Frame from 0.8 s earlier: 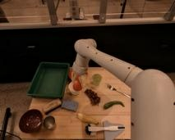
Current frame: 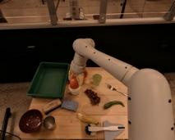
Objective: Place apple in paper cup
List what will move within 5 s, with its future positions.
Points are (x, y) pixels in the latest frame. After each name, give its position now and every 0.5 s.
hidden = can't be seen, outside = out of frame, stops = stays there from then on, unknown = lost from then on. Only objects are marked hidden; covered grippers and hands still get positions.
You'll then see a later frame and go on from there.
red apple: (74, 83) (74, 86) (75, 88) stops

